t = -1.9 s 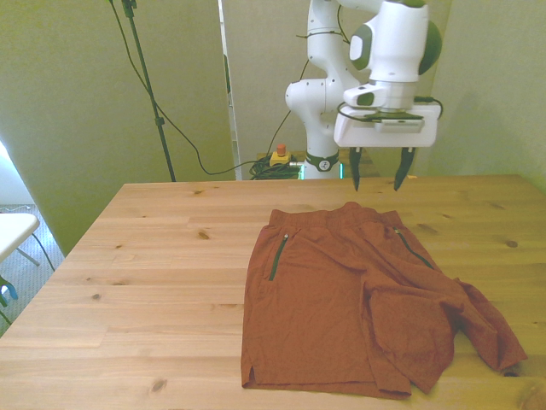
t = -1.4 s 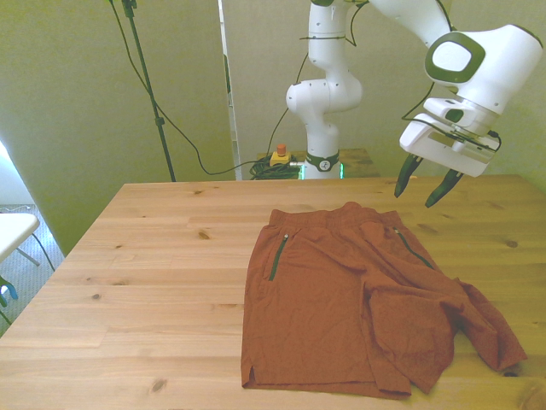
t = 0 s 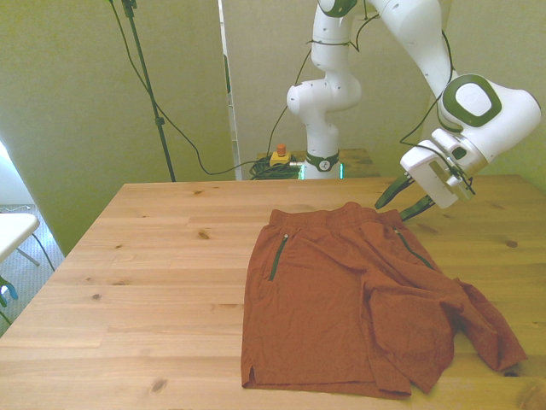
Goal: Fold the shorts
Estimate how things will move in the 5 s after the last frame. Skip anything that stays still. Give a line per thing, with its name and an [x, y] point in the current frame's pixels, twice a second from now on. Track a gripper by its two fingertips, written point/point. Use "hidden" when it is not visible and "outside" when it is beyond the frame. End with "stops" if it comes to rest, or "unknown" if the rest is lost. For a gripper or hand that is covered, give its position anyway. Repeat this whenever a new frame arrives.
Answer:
rust orange shorts: [358, 306] [358, 306] [358, 306] [358, 306] [358, 301] [358, 297] [347, 293] [340, 297] stops
gripper: [379, 206]/[396, 220] [383, 209]/[397, 220] [386, 214]/[394, 220] [389, 214]/[390, 215] [392, 186]/[392, 186] [371, 162]/[371, 162] [332, 160]/[332, 160] [287, 190]/[287, 190] [267, 207]/[276, 210] [257, 194]/[282, 201] [315, 180]/[345, 196]

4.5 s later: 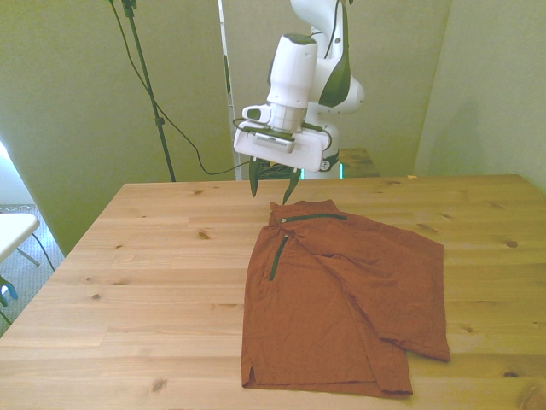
gripper: [257, 194]/[282, 201] [315, 180]/[345, 196] [399, 211]/[413, 227] [424, 213]/[431, 226] [416, 231]/[425, 242] [413, 242]/[424, 254] [423, 249]/[436, 260] [427, 256]/[435, 262] [430, 259]/[432, 261] [434, 250]/[435, 251] [378, 219]/[378, 219]

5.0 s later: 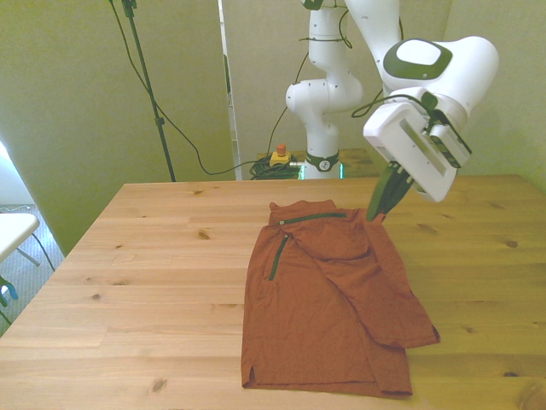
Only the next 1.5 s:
rust orange shorts: [327, 300] [315, 308] [315, 310] [311, 313]
gripper: [378, 219]/[378, 219] [320, 223]/[320, 223] [281, 257]/[281, 257] [219, 286]/[221, 287]

